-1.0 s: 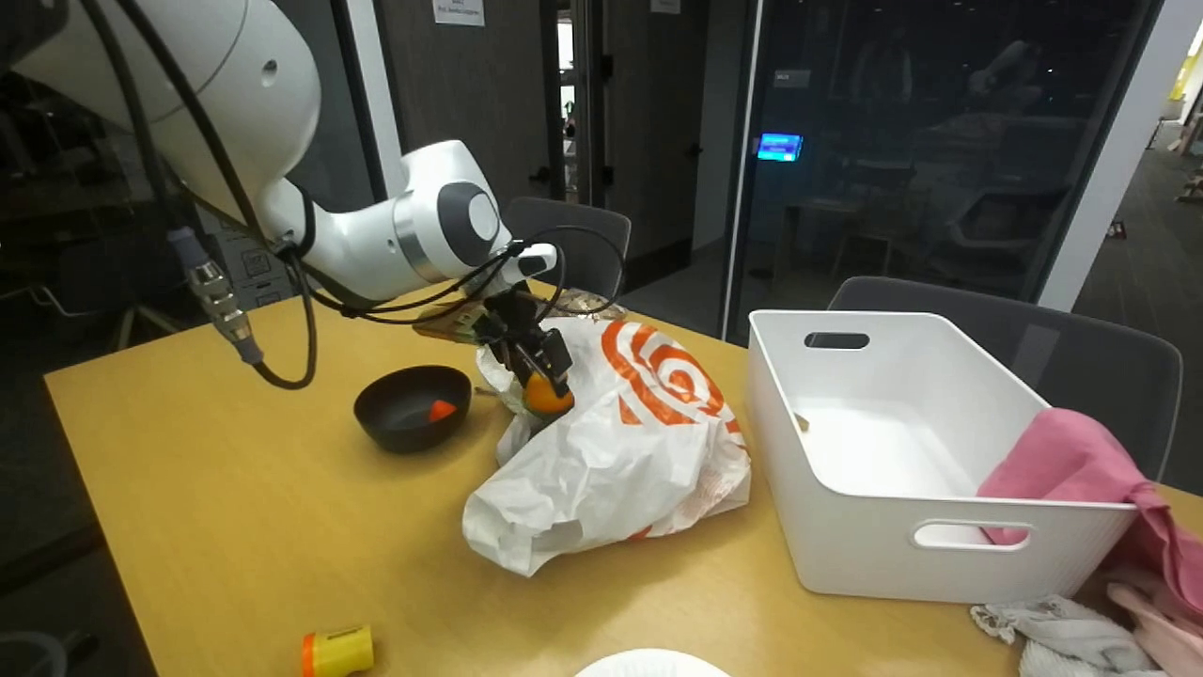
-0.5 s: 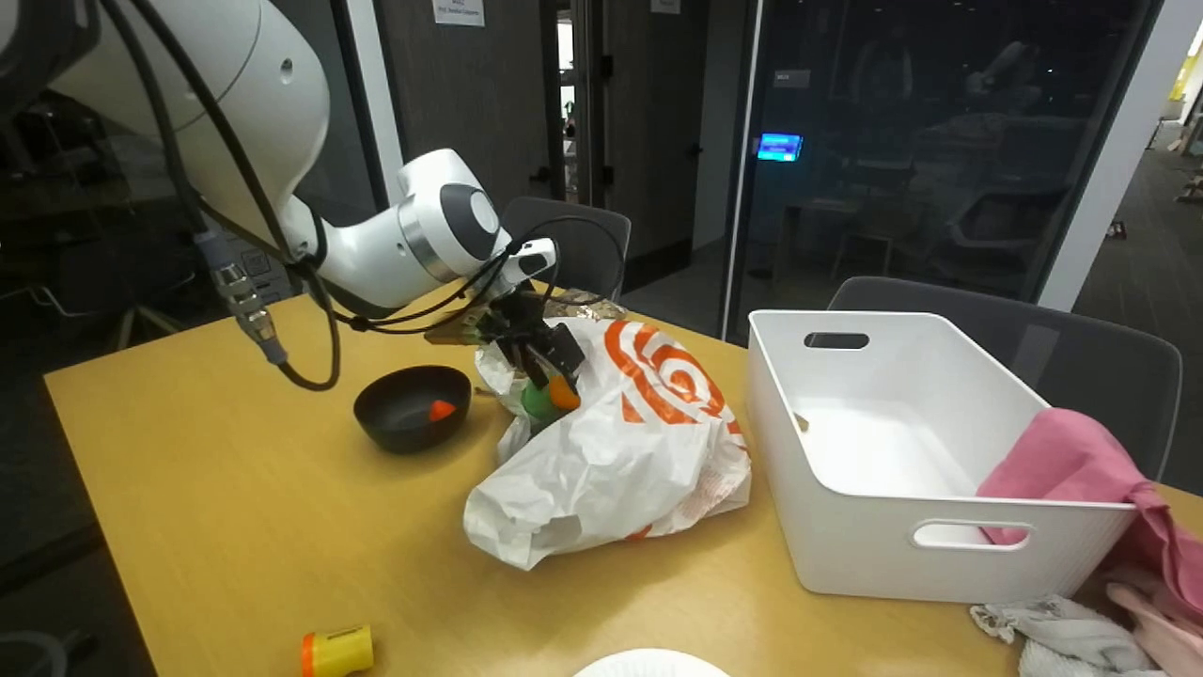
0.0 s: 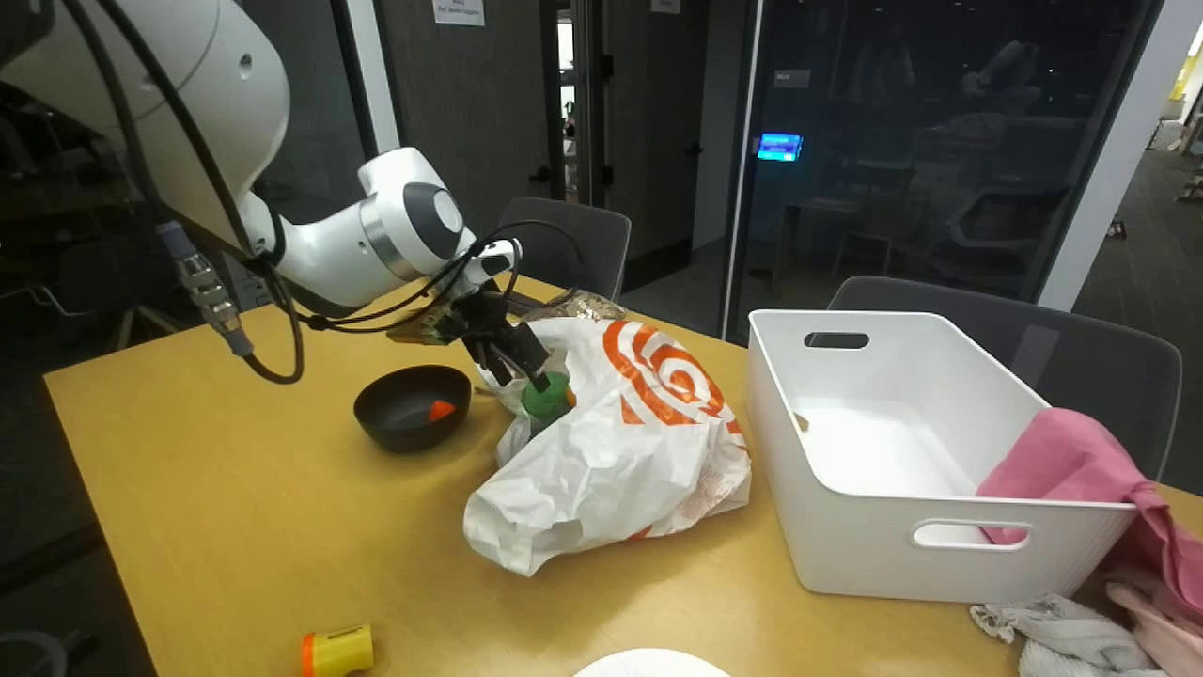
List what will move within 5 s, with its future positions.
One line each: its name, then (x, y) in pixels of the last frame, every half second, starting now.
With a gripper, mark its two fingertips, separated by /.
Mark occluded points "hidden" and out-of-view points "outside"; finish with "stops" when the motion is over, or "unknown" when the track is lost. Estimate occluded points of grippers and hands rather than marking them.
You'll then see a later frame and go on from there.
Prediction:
small red toy strawberry: (442, 410) (442, 410) (442, 410) (442, 410) hidden (417, 378) (424, 364) (420, 345) (414, 358) (479, 353) (566, 357)
gripper: (544, 389)/(509, 384) (457, 374)/(421, 366) (428, 378)/(388, 366) (447, 406)/(407, 391) (451, 424)/(423, 411) (442, 410)/(422, 401) (425, 376)/(406, 366) (420, 365)/(409, 352) (404, 382)/(398, 371) (484, 373)/(475, 364) (565, 372)/(549, 360)

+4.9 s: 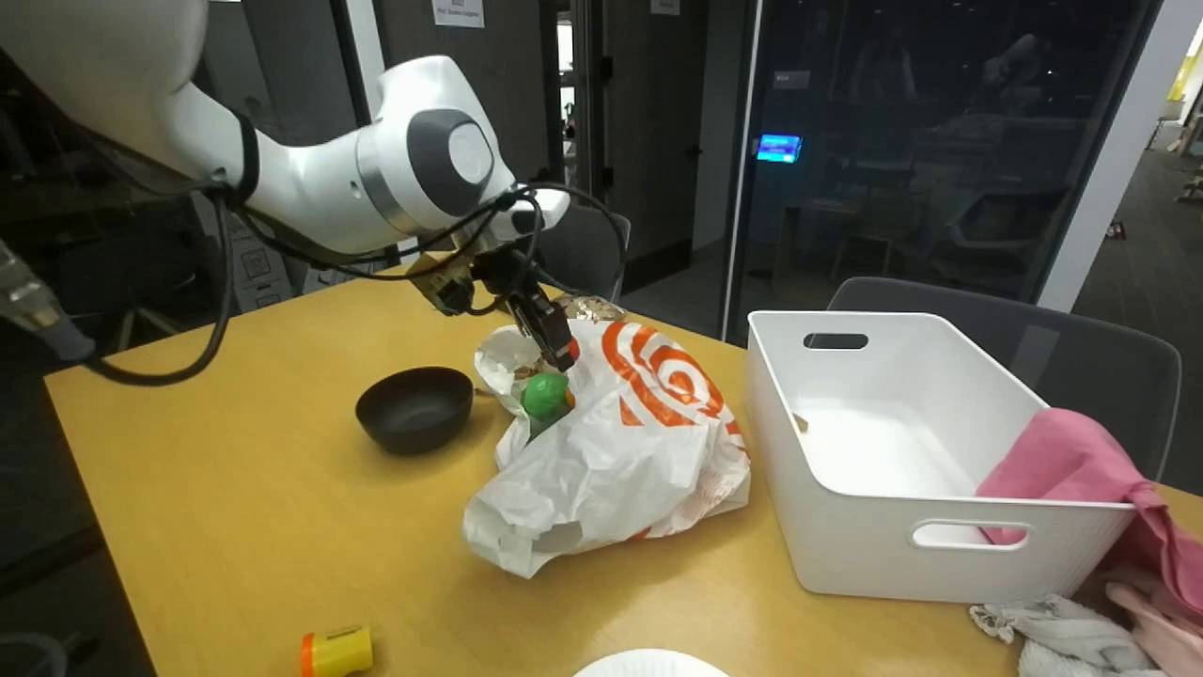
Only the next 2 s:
small red toy strawberry: (568, 350) (556, 402) hidden hidden hidden
gripper: (568, 367)/(552, 355) (549, 413)/(533, 399) (566, 427)/(541, 408) (512, 417)/(482, 391) (427, 386)/(400, 366)

